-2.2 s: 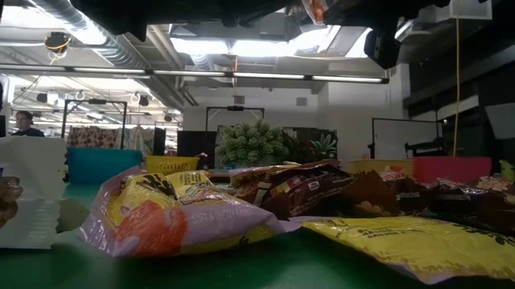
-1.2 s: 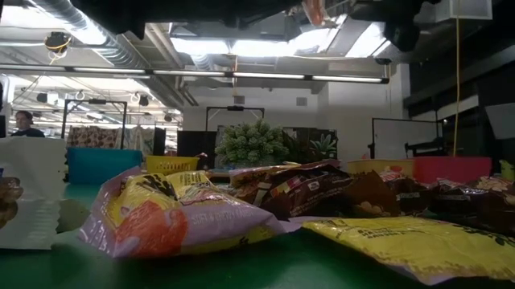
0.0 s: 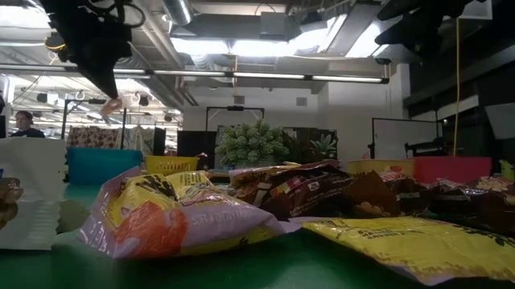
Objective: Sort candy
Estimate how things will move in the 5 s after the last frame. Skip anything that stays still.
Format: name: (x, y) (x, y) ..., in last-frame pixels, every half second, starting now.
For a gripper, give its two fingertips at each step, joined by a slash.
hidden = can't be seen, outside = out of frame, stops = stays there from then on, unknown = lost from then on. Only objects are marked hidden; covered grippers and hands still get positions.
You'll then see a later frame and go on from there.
small blue wrapped candy: hidden hidden hidden hidden hidden hidden hidden hidden hidden (93, 179) (110, 157)
robot's left gripper: (115, 97)/(115, 97) (110, 98)/(115, 99) (86, 106)/(100, 99) (52, 106)/(74, 101) outside/(26, 140) (6, 166)/(35, 173) (5, 179)/(30, 187) (4, 183)/(13, 186) (54, 188)/(55, 188) (93, 181)/(93, 181) (134, 142)/(134, 142)

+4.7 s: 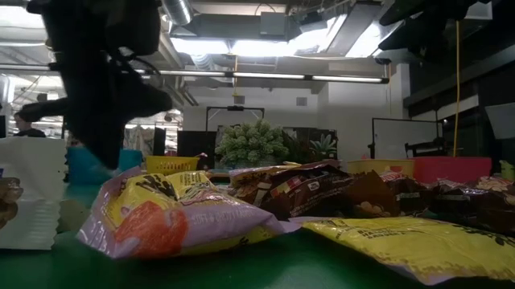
small blue wrapped candy: (105, 171) (113, 147) (117, 129) hidden hidden hidden hidden hidden hidden hidden hidden
small yellow candy packet: hidden hidden hidden hidden hidden hidden hidden hidden hidden (336, 165) (360, 110)
flat yellow candy bag: (426, 246) (426, 246) (426, 246) (426, 246) (426, 246) (426, 246) (425, 248) (419, 250) stops
brown candy packet with peanut picture: (381, 196) (381, 196) (381, 196) (381, 196) (381, 196) (381, 196) (387, 196) (405, 197) (413, 198) stops
small dark brown candy packet: (488, 201) (488, 201) (488, 201) (488, 201) (488, 201) (488, 201) (490, 201) (497, 201) stops
robot's left gripper: (112, 168)/(112, 168) (132, 127)/(132, 127) (121, 122)/(122, 122) (117, 123)/(126, 125) (125, 123)/(134, 124) (128, 122)/(137, 123) stops
robot's right gripper: (383, 25)/(382, 48) (384, 27)/(383, 49) (386, 41)/(386, 62) (358, 61)/(355, 78) (307, 127)/(307, 139) (297, 146)/(295, 159) (296, 173)/(293, 183) (310, 168)/(303, 183) (317, 180)/(312, 187) (316, 175)/(315, 175) (343, 91)/(343, 91)

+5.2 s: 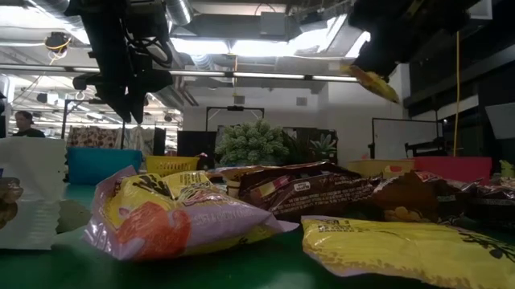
small yellow candy packet: (373, 83) (372, 99) (379, 128) hidden hidden hidden hidden hidden hidden hidden hidden
white and red candy bar packet: (16, 193) (16, 193) (16, 193) (16, 193) (16, 193) (16, 193) (16, 193) (16, 193) (16, 193) (28, 188) (80, 163)
purple and yellow candy bag: (182, 218) (182, 218) (182, 218) (182, 218) (182, 218) (182, 218) (182, 218) (182, 218) (182, 218) (182, 218) (225, 202)
flat yellow candy bag: (416, 251) (416, 251) (416, 251) (416, 251) (416, 251) (416, 251) (416, 251) (416, 251) (416, 251) (416, 251) (426, 250)
robot's left gripper: (131, 121)/(140, 122) (132, 121)/(141, 122) (132, 121)/(141, 122) (137, 121)/(143, 119) (90, 98)/(93, 88) (35, 104)/(39, 86) (49, 95)/(7, 31) outside outside outside (41, 203)/(12, 196)
robot's right gripper: (351, 72)/(351, 72) (365, 88)/(365, 88) (373, 118)/(373, 118) (367, 126)/(374, 126) (366, 126)/(376, 126) (366, 127)/(376, 126) (368, 128)/(378, 128) (368, 128)/(378, 128) (368, 128)/(378, 128) (368, 128)/(378, 128) (351, 115)/(358, 124)

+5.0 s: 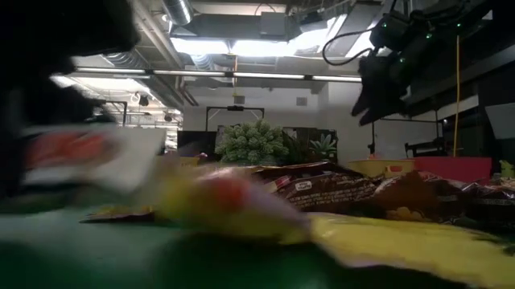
white and red candy bar packet: (80, 163) (244, 117) (282, 117) (285, 114) (288, 109) (289, 105) (288, 103) (288, 103) (288, 103) (288, 102) (297, 98)
purple and yellow candy bag: (225, 202) (308, 177) (280, 228) stops
flat yellow candy bag: (426, 250) (468, 255) stops
brown candy packet with white text: (311, 191) (347, 191) stops
brown candy packet with peanut picture: (418, 198) (457, 202) stops
robot's left gripper: (41, 203)/(12, 196) (256, 127)/(259, 115) (282, 130)/(287, 122) (285, 125)/(290, 118) (288, 121)/(293, 113) (291, 115)/(296, 107) (291, 115)/(296, 107) (291, 115)/(295, 108) (291, 115)/(296, 107) (290, 116)/(295, 109) (289, 119)/(300, 102)
robot's right gripper: (351, 115)/(358, 124) (352, 73)/(354, 95) (333, 62)/(334, 89) (309, 80)/(311, 106) (304, 88)/(305, 116) (304, 94)/(304, 111) (301, 94)/(301, 103) (301, 94)/(301, 102) (301, 94)/(301, 102) (301, 94)/(301, 102) (305, 85)/(304, 93)

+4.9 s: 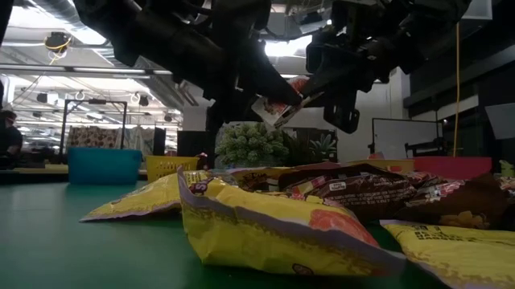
white and red candy bar packet: (288, 101) (333, 84) hidden hidden hidden hidden hidden hidden hidden hidden hidden
robot's right gripper: (302, 92)/(302, 100) (343, 80)/(344, 84) (406, 101)/(409, 101) (431, 108)/(436, 107) (429, 110)/(445, 106) (419, 39)/(428, 68) outside/(472, 43) outside/(506, 127) outside/(495, 181) outside/(486, 207) outside/(485, 214)

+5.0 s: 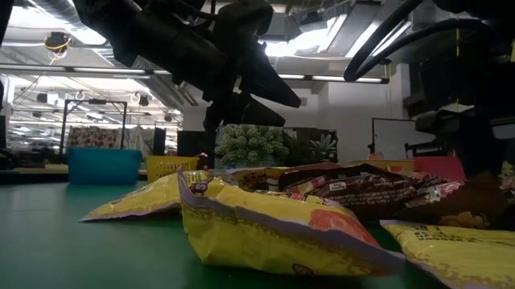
small dark brown candy packet: (504, 199) (505, 189) (507, 163) (453, 116) (420, 95) (420, 111) hidden hidden hidden hidden hidden
robot's right gripper: outside/(485, 214) outside/(505, 219) outside (467, 127)/(458, 126) (433, 98)/(434, 99) (430, 104)/(434, 104) (423, 104)/(436, 107) (411, 50)/(419, 70) (424, 73)/(424, 97) (436, 131)/(432, 152) (450, 162)/(443, 180)

